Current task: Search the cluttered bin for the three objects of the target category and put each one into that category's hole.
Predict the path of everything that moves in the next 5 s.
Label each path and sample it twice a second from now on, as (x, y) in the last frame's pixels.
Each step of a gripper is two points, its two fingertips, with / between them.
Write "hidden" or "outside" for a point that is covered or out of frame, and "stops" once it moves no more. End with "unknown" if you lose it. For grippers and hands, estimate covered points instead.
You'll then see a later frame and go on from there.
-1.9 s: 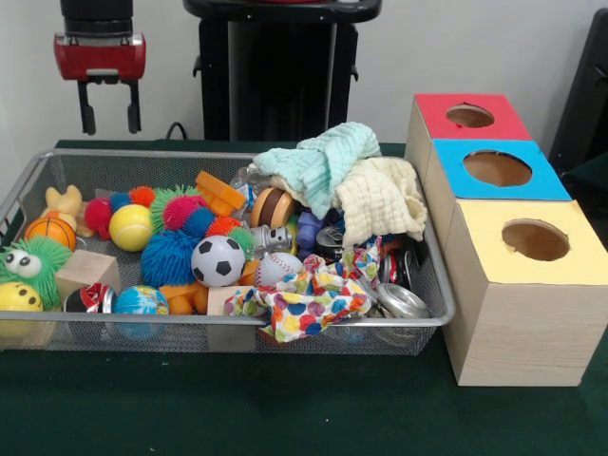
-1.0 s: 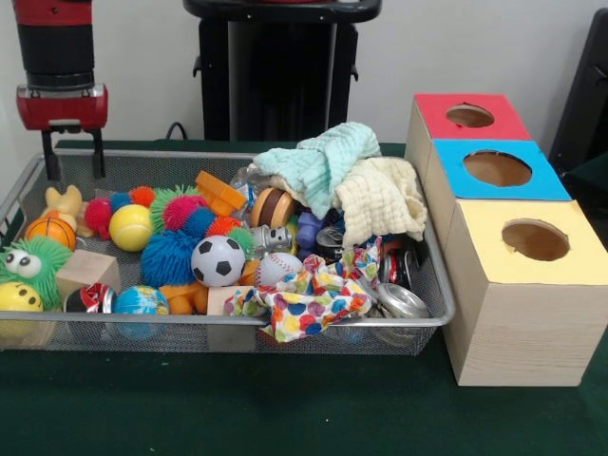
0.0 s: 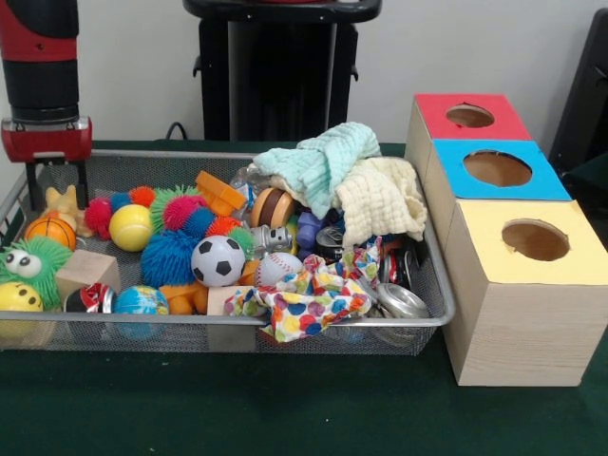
pale yellow squishy animal toy: (63, 207) (61, 207) (63, 210) (67, 217) (65, 218) (65, 217) (64, 208) (75, 203) (85, 190) (101, 175) (122, 146)
small orange basketball: (50, 239) (50, 239) (52, 240) (56, 242) (57, 243) (66, 245) (69, 241) (71, 237) stops
gripper: (72, 211)/(39, 213) (70, 215)/(36, 218) (74, 221)/(41, 224) (82, 246)/(50, 250) (83, 246)/(51, 252) (71, 252)/(71, 252) (74, 243)/(74, 243) (80, 205)/(80, 205) (85, 179)/(85, 179) (93, 165)/(93, 165) (111, 129)/(111, 129)

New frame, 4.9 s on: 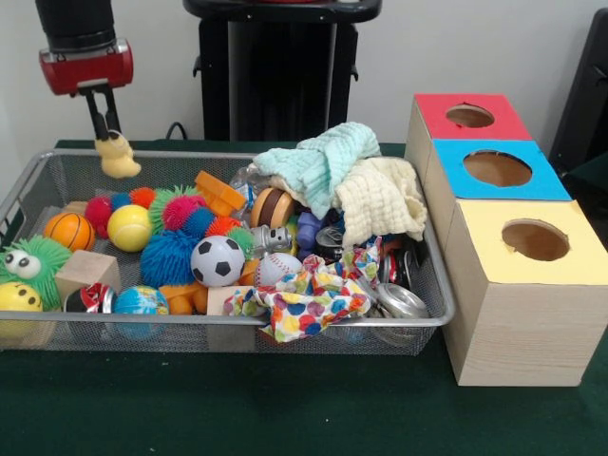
pale yellow squishy animal toy: (117, 157) (143, 105) (198, 68) (249, 65) (298, 66) (339, 54) (372, 43) (404, 42) (407, 44) (406, 48) (408, 51)
gripper: (106, 138)/(106, 138) (136, 82)/(136, 82) (192, 44)/(192, 44) (251, 42)/(251, 42) (298, 47)/(298, 47) (338, 32)/(338, 32) (369, 17)/(369, 17) (405, 17)/(405, 17) (405, 21)/(405, 21) (405, 26)/(405, 26) (410, 30)/(410, 30)

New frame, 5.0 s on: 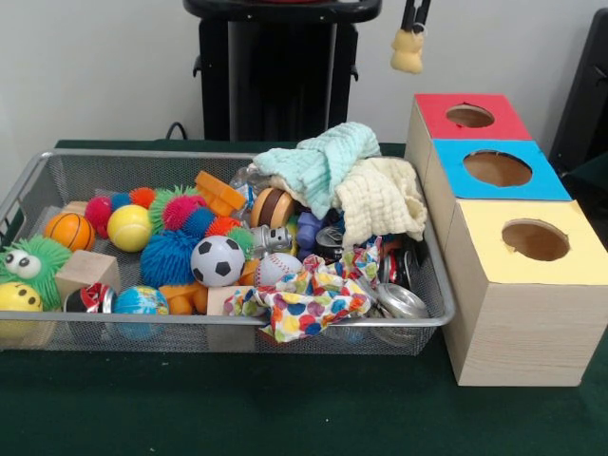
pale yellow squishy animal toy: (408, 51) (419, 53) (421, 59) (436, 67) (454, 76) (459, 80) (466, 82) (478, 81) (489, 78) (498, 80) (481, 85)
gripper: (407, 29)/(407, 29) (417, 31)/(417, 31) (415, 34)/(415, 34) (429, 40)/(429, 40) (458, 52)/(458, 52) (472, 62)/(472, 62) (479, 67)/(479, 67) (482, 61)/(482, 61) (492, 55)/(492, 55) (501, 55)/(501, 55) (486, 59)/(486, 59)

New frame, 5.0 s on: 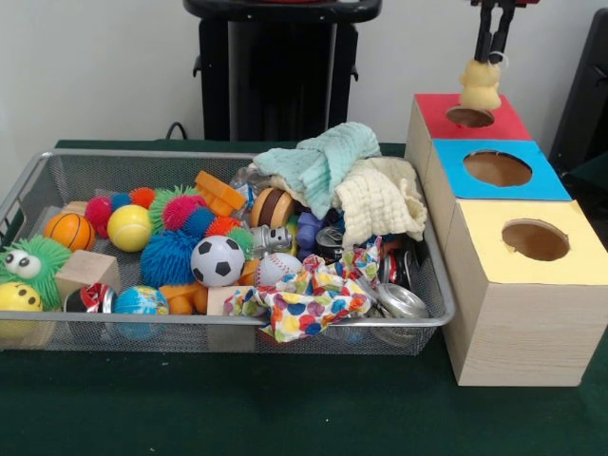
pale yellow squishy animal toy: (481, 85) (479, 85) (477, 89) (475, 101) (473, 108) (474, 108) (477, 104) (481, 98) (466, 95) (465, 95) (471, 94)
gripper: (482, 60)/(482, 60) (478, 61)/(478, 61) (482, 62)/(482, 62) (478, 78)/(478, 78) (475, 88)/(475, 88) (475, 90)/(475, 90) (483, 80)/(483, 80) (482, 72)/(482, 72) (464, 72)/(464, 72) (463, 71)/(463, 71) (472, 69)/(472, 69)

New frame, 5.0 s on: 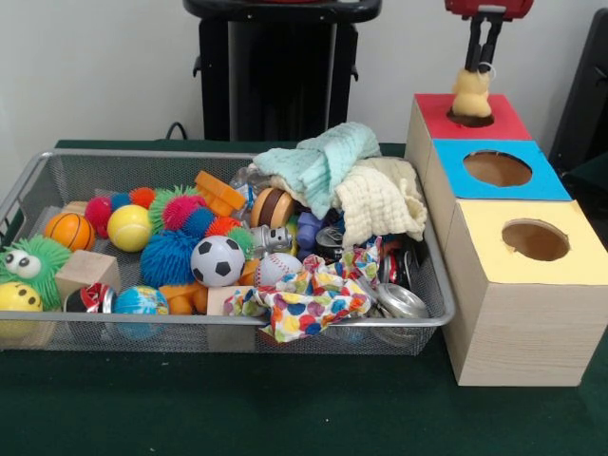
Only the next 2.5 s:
pale yellow squishy animal toy: (471, 94) (470, 98) (471, 125) hidden hidden hidden
gripper: (472, 70)/(472, 70) (470, 73)/(470, 73) (484, 74)/(456, 73) (485, 74)/(456, 73) (491, 66)/(461, 64) (488, 50)/(456, 48)

